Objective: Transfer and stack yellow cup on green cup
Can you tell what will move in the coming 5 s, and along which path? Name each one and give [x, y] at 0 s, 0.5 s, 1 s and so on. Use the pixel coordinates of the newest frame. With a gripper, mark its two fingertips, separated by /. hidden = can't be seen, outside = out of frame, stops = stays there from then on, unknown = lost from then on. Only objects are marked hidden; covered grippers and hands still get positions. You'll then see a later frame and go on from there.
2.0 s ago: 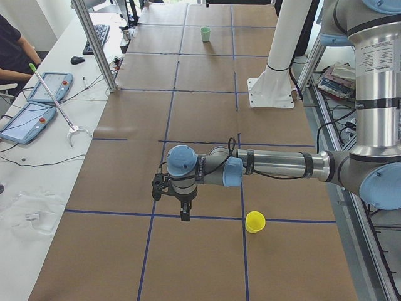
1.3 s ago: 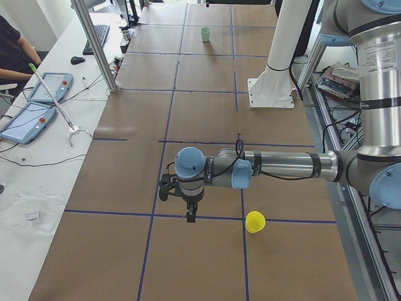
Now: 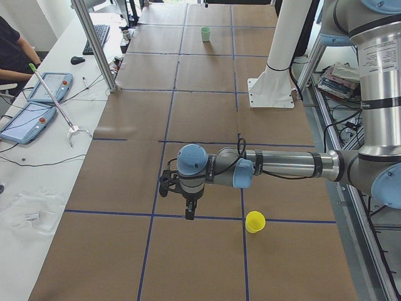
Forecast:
robot's left gripper: [191, 215]/[194, 193] [195, 199]/[199, 178] [203, 187]/[199, 170] [210, 190]/[198, 178] [221, 198]/[205, 193] [236, 205]/[217, 206] [249, 206]/[230, 212] [258, 203]/[239, 210] [260, 207]/[242, 215] [262, 214]/[243, 222] [265, 216]/[246, 223]
robot's right gripper: [206, 7]/[204, 2] [205, 7]/[203, 3] [205, 10]/[203, 5] [205, 10]/[203, 5] [205, 10]/[203, 5] [205, 11]/[203, 6] [206, 12]/[203, 7] [207, 12]/[204, 8] stops

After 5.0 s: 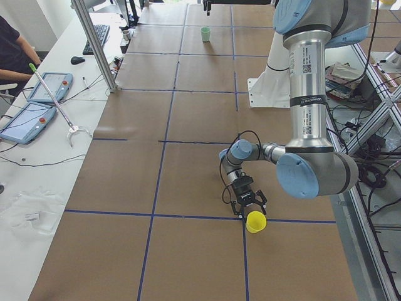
yellow cup: [256, 222] [257, 222] [258, 223] [252, 222] [241, 222] [230, 221] [212, 209] [180, 172] [160, 140] [165, 118] [170, 95]
robot's left gripper: [265, 216]/[246, 223] [267, 221]/[248, 228] [269, 224]/[250, 232] [267, 229]/[253, 235] [258, 230]/[244, 234] [241, 231]/[225, 232] [209, 213]/[195, 209] [175, 185]/[165, 178] [156, 151]/[152, 142] [154, 119]/[154, 112] [165, 105]/[169, 98]
robot's right gripper: [208, 15]/[205, 10] [208, 15]/[205, 10] [208, 15]/[205, 10] [207, 15]/[204, 10] [207, 14]/[203, 10] [206, 14]/[203, 10] [206, 14]/[203, 10] [206, 14]/[202, 10] [201, 14]/[197, 9] [192, 14]/[188, 10] [186, 20]/[182, 17]

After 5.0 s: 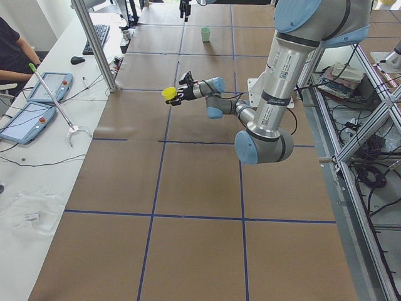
yellow cup: [170, 95] [180, 81] [187, 76] [194, 72] [200, 68] [200, 66] [201, 65] [201, 64] [201, 64] [199, 59] [192, 46]
robot's left gripper: [165, 105]/[169, 98] [175, 89]/[182, 83] [182, 79]/[189, 74] [188, 75]/[195, 71] [195, 73]/[203, 69] [196, 71]/[204, 67] [196, 70]/[204, 66] [196, 70]/[204, 66] [196, 70]/[204, 66] [195, 69]/[206, 64] [195, 68]/[206, 63]
robot's right gripper: [186, 20]/[182, 17] [183, 35]/[180, 32] [183, 46]/[184, 43] [188, 53]/[189, 50] [195, 60]/[196, 56] [198, 61]/[199, 57] [200, 62]/[200, 58] [201, 63]/[201, 61] [200, 62]/[200, 61] [200, 60]/[200, 59] [185, 50]/[185, 50]

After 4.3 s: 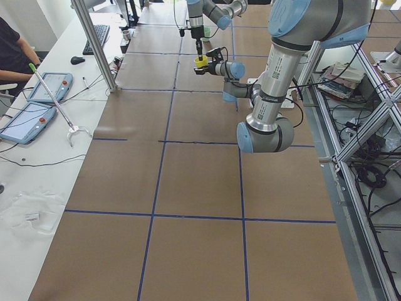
yellow cup: [201, 64] [195, 51] [188, 37] [187, 27] [196, 23] [206, 19] [206, 21] [207, 23] [207, 31] stops
robot's left gripper: [195, 70]/[206, 65] [195, 69]/[206, 63] [195, 68]/[206, 63] [195, 69]/[206, 63] [195, 69]/[206, 64] [187, 73]/[197, 66] [177, 91]/[185, 82] [167, 105]/[175, 96] [152, 120]/[159, 108] [146, 138]/[151, 124] [139, 163]/[149, 148]
robot's right gripper: [200, 60]/[200, 60] [192, 56]/[192, 56] [180, 36]/[180, 36] [186, 21]/[186, 21] [200, 16]/[200, 16] [205, 15]/[205, 15] [205, 16]/[206, 16] [207, 18]/[207, 18] [206, 20]/[206, 18] [201, 21]/[202, 16] [195, 17]/[196, 12]

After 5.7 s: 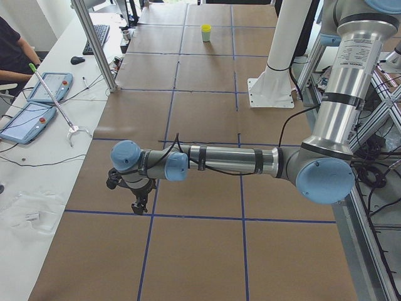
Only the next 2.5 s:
robot's left gripper: [144, 206]/[153, 186] [173, 215]/[178, 193] [180, 215]/[184, 192] [178, 212]/[181, 190] [177, 211]/[180, 189] [180, 211]/[184, 189]

